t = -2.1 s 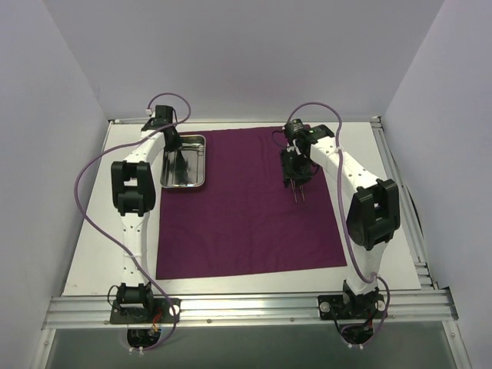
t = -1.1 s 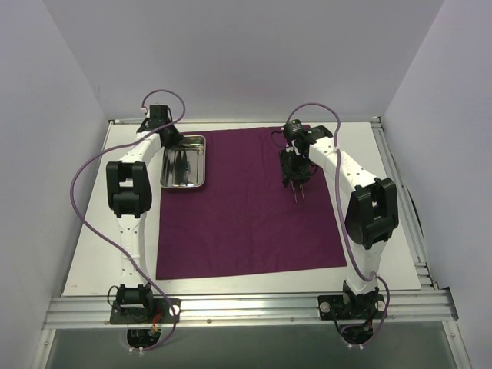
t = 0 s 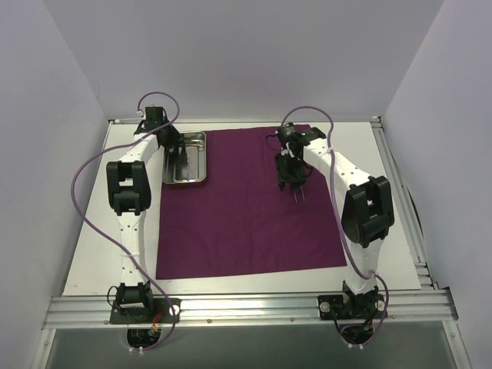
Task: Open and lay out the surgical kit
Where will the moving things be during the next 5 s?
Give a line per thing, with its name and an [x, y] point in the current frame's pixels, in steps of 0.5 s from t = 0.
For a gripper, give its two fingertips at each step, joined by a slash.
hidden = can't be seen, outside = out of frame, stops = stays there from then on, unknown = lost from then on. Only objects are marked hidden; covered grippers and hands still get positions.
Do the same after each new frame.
steel tray: [184, 158] [180, 158] [172, 162] stops
steel tweezers: [169, 161] [165, 159] [157, 158] [157, 157] [163, 151] [186, 133] [211, 148] [225, 153] [227, 151] [241, 158] [273, 173]
long steel scissors: [177, 166] [172, 167] [167, 174] stops
short steel scissors: [192, 145] [189, 148] [183, 155] [181, 156] stops
left gripper: [173, 151]/[181, 147] [170, 151]/[178, 147] [168, 153]/[175, 149] [168, 151]/[174, 148] [170, 140]/[174, 137] [184, 126]/[186, 124] [210, 138]/[211, 137] [225, 142]/[225, 140] [226, 141]/[226, 137] [213, 148]/[216, 141] [179, 161]/[191, 153]
right gripper: [281, 190]/[298, 188] [280, 191]/[296, 189] [278, 191]/[295, 190] [278, 190]/[295, 189] [274, 188]/[291, 185] [260, 180]/[273, 177] [239, 169]/[246, 165] [226, 164]/[231, 160] [226, 162]/[228, 159] [239, 168]/[241, 166] [271, 182]/[274, 182]

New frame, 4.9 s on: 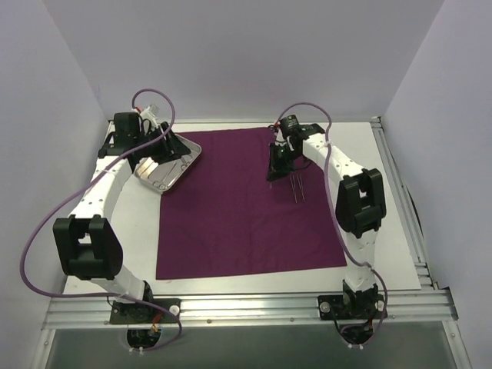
steel tweezers: [271, 171] [285, 185] stops
long steel scissors: [165, 175] [165, 175] [165, 175] [165, 175] [165, 175] [165, 175] [164, 175] [164, 175] [163, 174] [168, 170] [169, 164]
short steel scissors: [181, 158] [181, 158] [181, 158] [181, 158] [181, 158] hidden hidden hidden [167, 156] [174, 157] [181, 156]
left gripper: [180, 159]/[191, 151] [174, 170]/[188, 164] [171, 173]/[187, 167] [167, 175]/[185, 169] [168, 174]/[186, 170] [170, 169]/[188, 168] [172, 168]/[188, 167] [173, 172]/[189, 169] [174, 170]/[184, 169] [182, 163]/[188, 164] [191, 163]/[200, 164]
right gripper: [268, 180]/[272, 180] [284, 191]/[287, 191] [287, 194]/[290, 194] [284, 195]/[291, 195] [279, 186]/[294, 185] [282, 180]/[298, 178] [284, 183]/[300, 181] [285, 185]/[301, 183] stops

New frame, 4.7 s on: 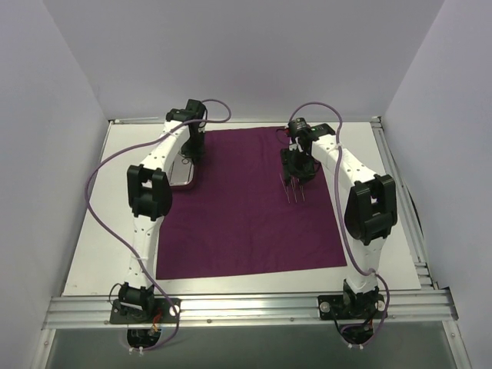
left gripper: [192, 163]/[198, 164] [191, 164]/[202, 164] [171, 151]/[187, 151] [165, 155]/[179, 155] [164, 161]/[177, 160] [166, 164]/[176, 163] [169, 164]/[174, 163] [170, 163]/[173, 163] [168, 155]/[171, 155] [165, 142]/[168, 142] [173, 143]/[176, 142]
right gripper: [286, 186]/[302, 184] [283, 188]/[300, 186] [282, 190]/[299, 187] [280, 191]/[298, 188] [279, 192]/[297, 190] [280, 194]/[298, 191] [280, 194]/[298, 191] [279, 193]/[297, 191] [275, 190]/[293, 187] [260, 181]/[277, 179] [232, 170]/[246, 169]

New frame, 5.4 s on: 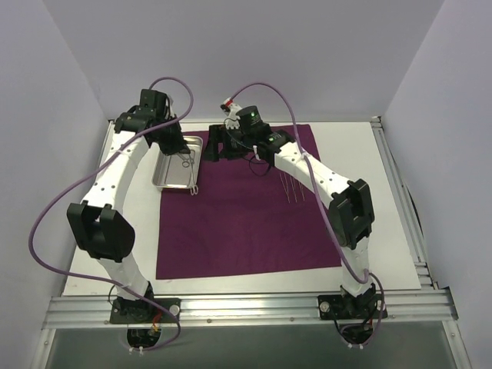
long steel scissors: [192, 173] [202, 174] [205, 178] [226, 179] [229, 162] [233, 155] [232, 153] [228, 152] [226, 154] [238, 155] [262, 170]
left gripper: [187, 152]/[190, 151] [196, 154]/[199, 152] [194, 158]/[204, 149] [197, 161]/[210, 153] [227, 172]/[229, 168] [230, 172]/[232, 170] [229, 172]/[231, 169] [225, 170]/[227, 168] [223, 172]/[225, 170] [211, 170]/[220, 165] [192, 169]/[204, 163]
right gripper: [204, 160]/[216, 161] [195, 169]/[207, 168] [199, 171]/[204, 171] [221, 170]/[224, 169] [222, 153]/[225, 151] [225, 146]/[228, 143] [225, 144]/[228, 141] [224, 143]/[231, 140] [218, 159]/[228, 159] [235, 161]/[240, 161] [260, 176]/[264, 176]

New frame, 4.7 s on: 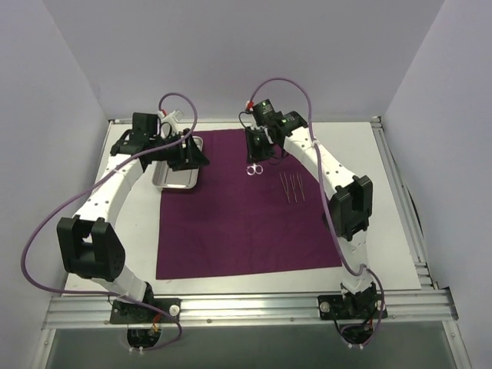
long steel scissors: [253, 155] [270, 183] [271, 187] stops
left gripper: [198, 168]/[210, 162] [187, 171]/[200, 164] [186, 174]/[199, 167] [186, 175]/[199, 167] [180, 171]/[194, 163] [170, 164]/[186, 156] [169, 163]/[185, 156] [172, 164]/[188, 157] [175, 163]/[185, 158] [176, 162]/[180, 161] [174, 157]/[177, 156]
right gripper: [251, 161]/[254, 161] [268, 189]/[271, 189] [270, 193]/[273, 193] [269, 194]/[275, 193] [267, 186]/[277, 185] [265, 173]/[279, 170] [269, 171]/[285, 168] [277, 180]/[294, 176] [279, 183]/[296, 180] [278, 182]/[295, 178] [271, 175]/[288, 172]

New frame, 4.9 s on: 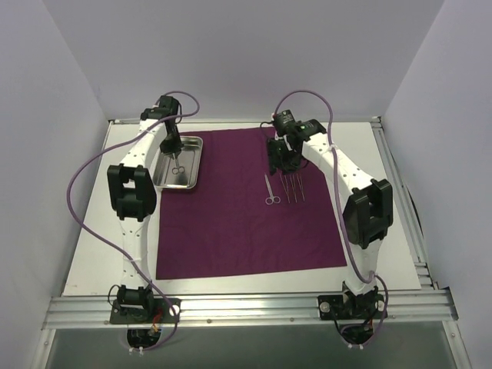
left gripper: [174, 156]/[177, 155] [174, 163]/[180, 161] [174, 168]/[182, 166] [171, 167]/[180, 165] [168, 168]/[178, 166] [168, 172]/[183, 168] [167, 176]/[188, 171] [169, 175]/[190, 172] [171, 175]/[192, 173] [172, 172]/[187, 171] [173, 170]/[183, 169]

